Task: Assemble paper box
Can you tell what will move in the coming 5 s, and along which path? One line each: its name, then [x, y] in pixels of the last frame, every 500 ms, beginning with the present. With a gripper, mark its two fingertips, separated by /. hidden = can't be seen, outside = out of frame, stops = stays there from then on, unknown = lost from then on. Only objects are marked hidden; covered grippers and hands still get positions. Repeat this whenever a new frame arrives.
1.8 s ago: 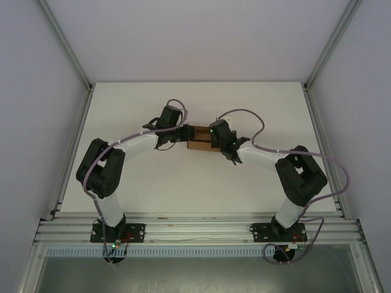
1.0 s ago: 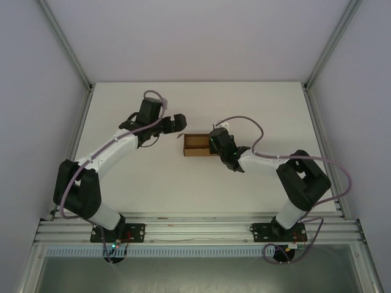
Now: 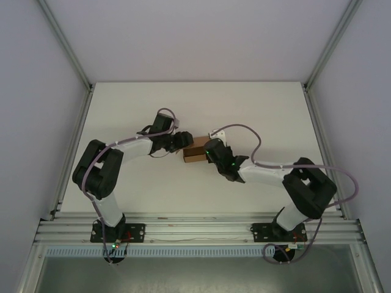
brown cardboard box: [199, 148] [205, 148] [206, 148] [205, 147] [204, 146] [204, 145] [205, 143] [204, 143] [204, 144] [203, 144] [203, 147]
robot's left gripper: [185, 144]/[194, 141] [188, 146]/[195, 144] [191, 144]/[195, 143] [189, 144]/[191, 143] [188, 144]/[190, 143] [183, 129]/[195, 128] [190, 129]/[202, 148] [188, 138]/[196, 159] [191, 137]/[196, 151] [192, 139]/[195, 150] [191, 147]/[194, 158]
robot's right gripper: [207, 147]/[213, 144] [216, 163]/[228, 159] [218, 163]/[238, 158] [213, 143]/[230, 143] [204, 144]/[212, 145] [208, 140]/[214, 142] [213, 131]/[217, 136] [210, 136]/[213, 143] [210, 135]/[214, 143] [210, 133]/[214, 143] [233, 109]/[247, 120]

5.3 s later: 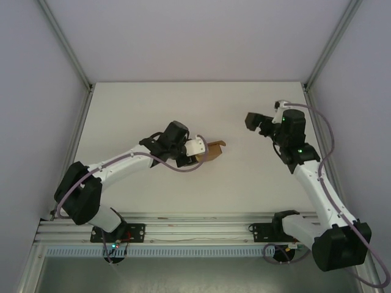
robot's left gripper: [196, 149]/[198, 158] [197, 148]/[199, 157] [197, 149]/[199, 157] [197, 149]/[199, 157] [197, 149]/[199, 157] [197, 149]/[199, 157] [197, 148]/[199, 156] [196, 147]/[198, 155] [192, 142]/[200, 160] [182, 135]/[193, 145] [177, 143]/[184, 148]
robot's right gripper: [246, 117]/[266, 115] [222, 144]/[233, 131] [220, 141]/[225, 133] [220, 140]/[221, 138] [218, 138]/[218, 138] [217, 138]/[217, 138] [217, 138]/[217, 138] [217, 140]/[217, 140] [217, 140]/[218, 140] [213, 141]/[213, 141] [212, 141]/[213, 141]

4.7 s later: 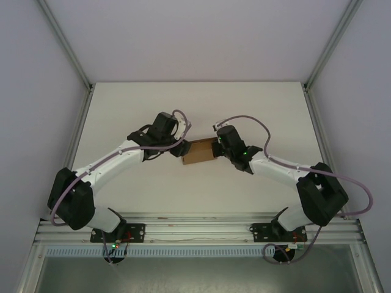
brown cardboard box: [200, 151] [199, 151] [199, 152] [198, 152] [198, 152] [198, 152] [199, 154] [201, 154] [202, 155] [204, 156] [206, 156]
robot's left gripper: [180, 139]/[189, 146] [179, 145]/[181, 146] [180, 146]/[180, 146] [180, 145]/[181, 145] [181, 146]/[182, 146] [181, 147]/[182, 147] [183, 152]/[183, 152] [184, 153]/[185, 153] [186, 152]/[187, 152] [186, 151]/[187, 151] [179, 155]/[193, 160]
robot's right gripper: [212, 141]/[213, 140] [212, 141]/[212, 141] [212, 142]/[213, 142] [211, 144]/[211, 144] [211, 144]/[211, 144] [211, 144]/[211, 144] [212, 145]/[212, 145] [211, 147]/[214, 145] [208, 151]/[222, 143] [213, 138]/[226, 134] [215, 142]/[222, 140]

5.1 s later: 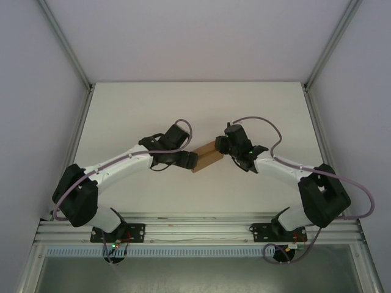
robot's left gripper: [178, 155]/[195, 161] [180, 149]/[198, 152] [186, 157]/[195, 158] [189, 155]/[195, 156] [188, 149]/[193, 150] [190, 148]/[193, 148] [183, 143]/[198, 146] [169, 129]/[189, 131] [138, 139]/[159, 135] [135, 143]/[156, 137] [132, 146]/[153, 140]
robot's right gripper: [215, 142]/[222, 141] [215, 143]/[221, 142] [216, 143]/[220, 143] [220, 144]/[222, 144] [222, 145]/[223, 145] [222, 145]/[223, 145] [219, 142]/[226, 143] [212, 140]/[228, 130] [206, 157]/[203, 135] [208, 155]/[204, 140] [207, 148]/[206, 137]

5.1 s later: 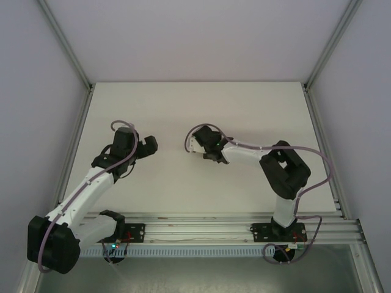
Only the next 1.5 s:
robot's left gripper: [132, 147]/[153, 141] [132, 146]/[153, 141] [112, 134]/[133, 127] [108, 140]/[129, 135]
robot's right gripper: [208, 150]/[206, 137] [207, 163]/[207, 141] [245, 131]/[267, 121] [264, 138]/[285, 140]

